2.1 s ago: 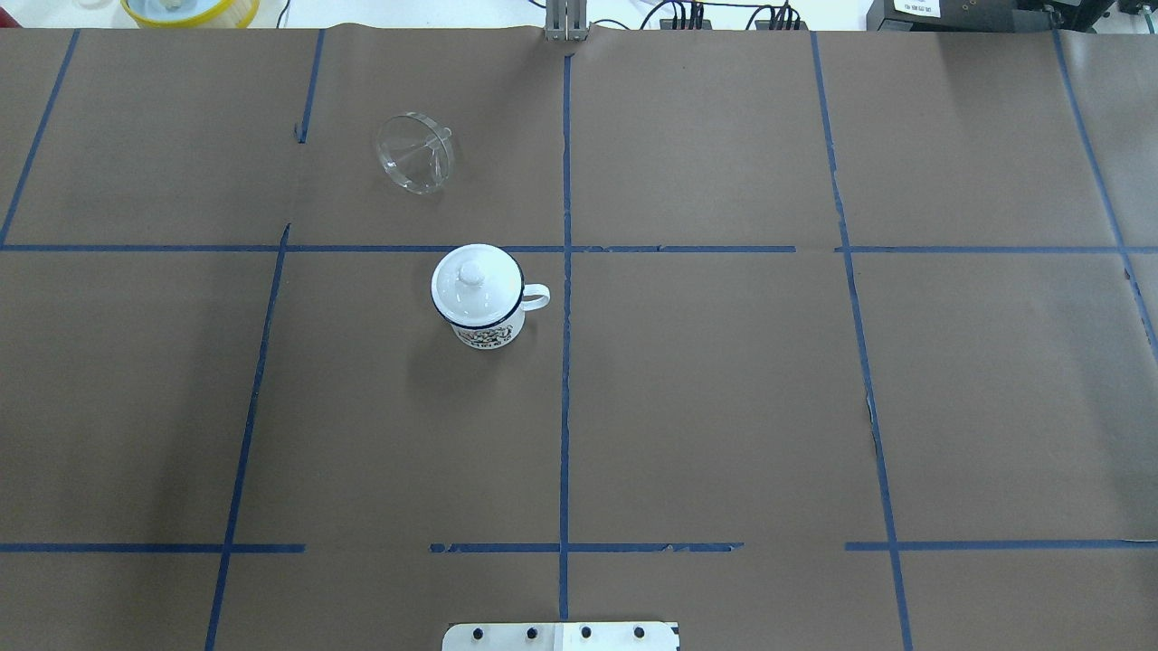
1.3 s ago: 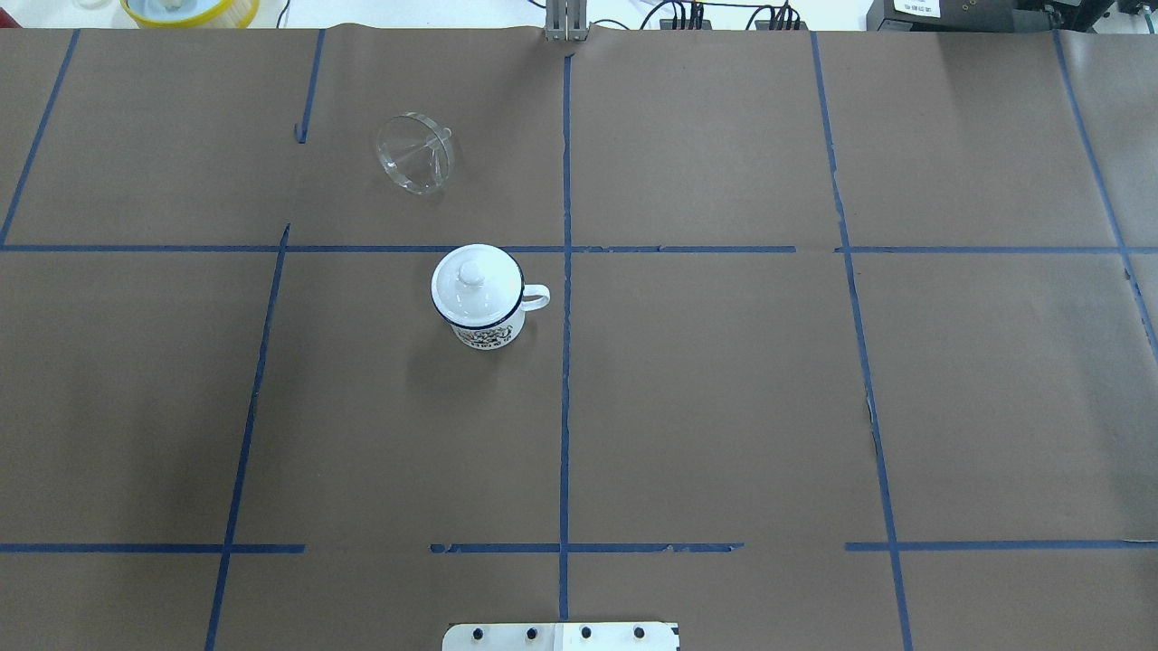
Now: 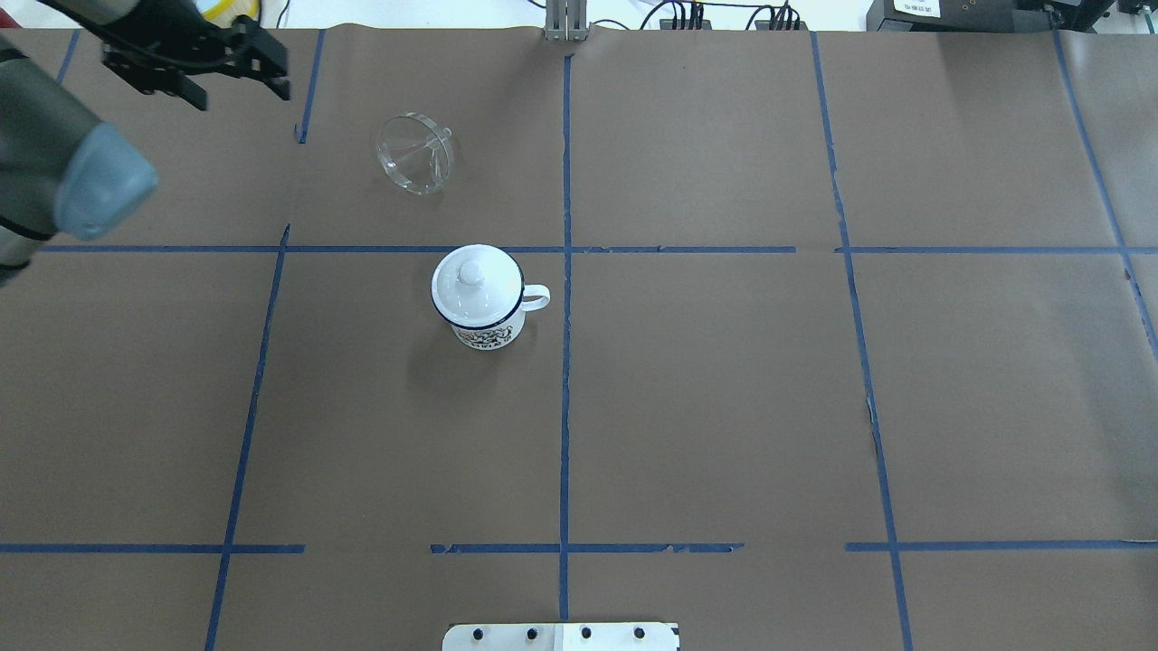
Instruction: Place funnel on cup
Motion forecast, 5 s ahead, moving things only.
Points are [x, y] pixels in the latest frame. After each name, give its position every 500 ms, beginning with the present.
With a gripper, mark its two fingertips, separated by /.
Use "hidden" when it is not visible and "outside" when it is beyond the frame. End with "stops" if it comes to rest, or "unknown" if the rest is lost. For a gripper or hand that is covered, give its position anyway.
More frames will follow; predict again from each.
white enamel lid: [476, 284] [476, 284] [476, 284] [476, 284] [476, 284] [476, 284] [476, 284] [476, 284] [414, 285] [383, 316] [399, 375]
robot's left gripper: [210, 102]/[287, 93] [422, 182]/[494, 159] [447, 225]/[517, 203] [435, 264]/[506, 243] [443, 277]/[501, 258] [444, 275]/[497, 257] [450, 273]/[492, 259] [458, 271]/[484, 263] [404, 254]/[436, 247] [350, 306]/[381, 301] [381, 367]/[408, 364]

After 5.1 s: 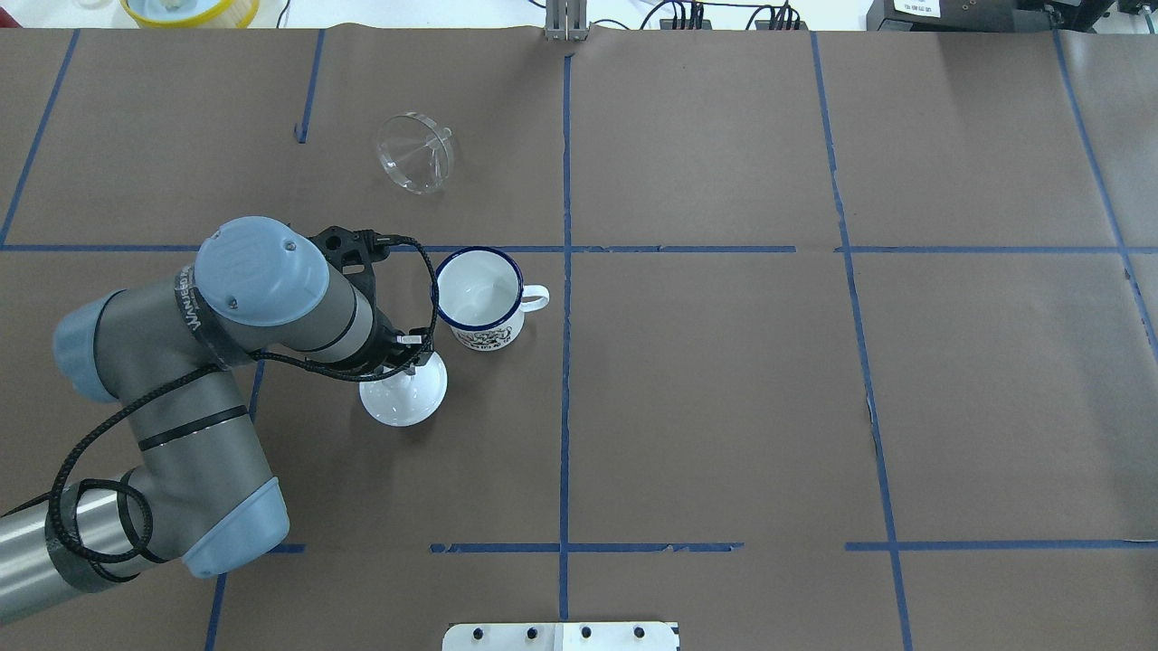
robot's left gripper: [384, 369]/[410, 366] [386, 374]/[411, 371] [376, 375]/[417, 369] [338, 301]/[409, 280] [347, 191]/[393, 133] [366, 164]/[385, 97] [381, 148]/[391, 87] [394, 141]/[403, 85] [406, 125]/[410, 94] [407, 122]/[410, 100] [416, 101]/[417, 98]

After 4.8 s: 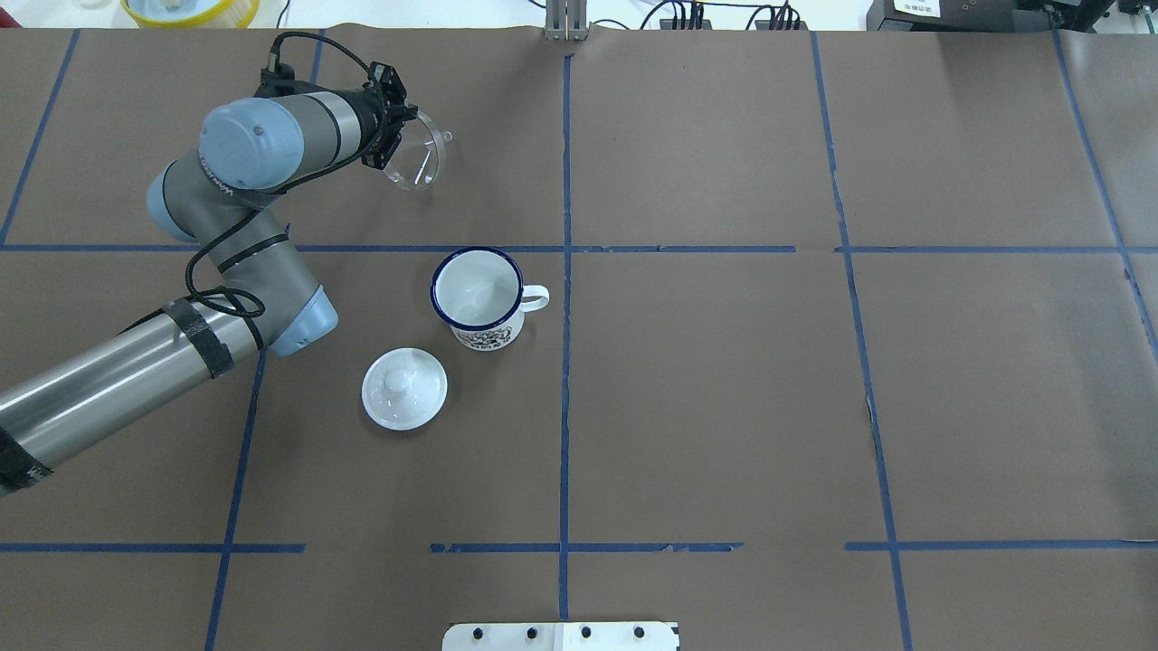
clear glass funnel: [413, 148] [430, 119] [438, 127] hidden hidden hidden hidden hidden [476, 288] stops
robot's left gripper: [411, 111]/[411, 109] [431, 71]/[431, 68] [457, 78]/[459, 76] [473, 165]/[475, 163] [495, 239]/[497, 237] [503, 246]/[505, 245] [505, 252]/[507, 251] [509, 262]/[511, 260] [485, 263]/[530, 240] [325, 208]/[410, 193] [15, 119]/[106, 144]

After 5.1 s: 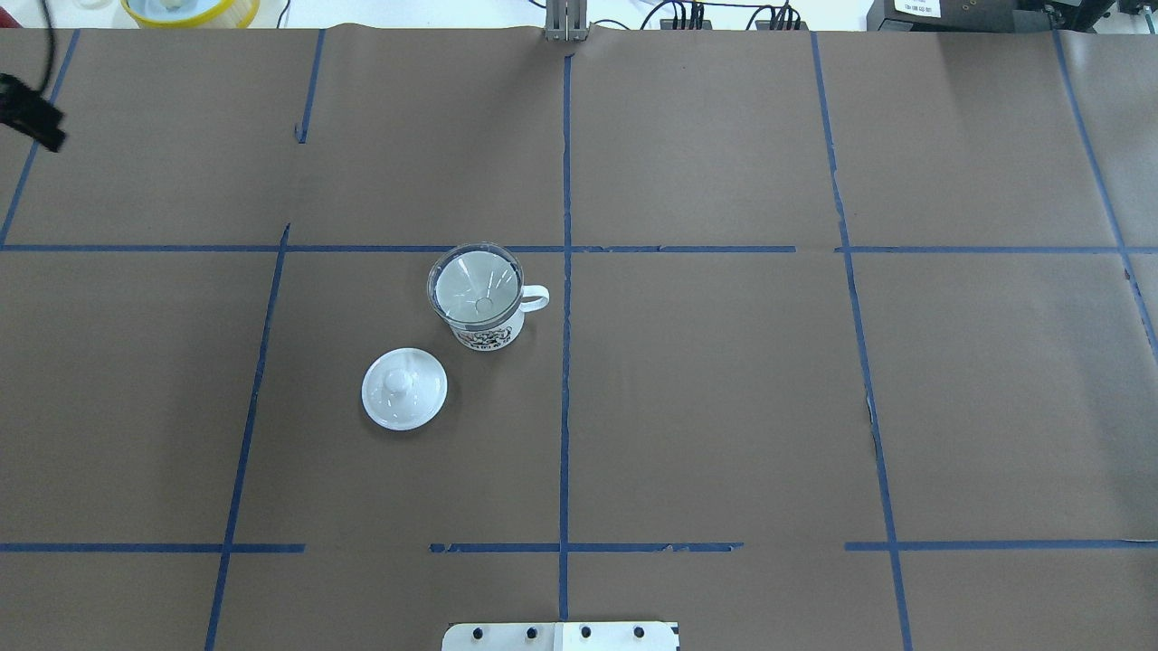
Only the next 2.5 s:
robot's left gripper: outside/[50, 143] outside outside stops

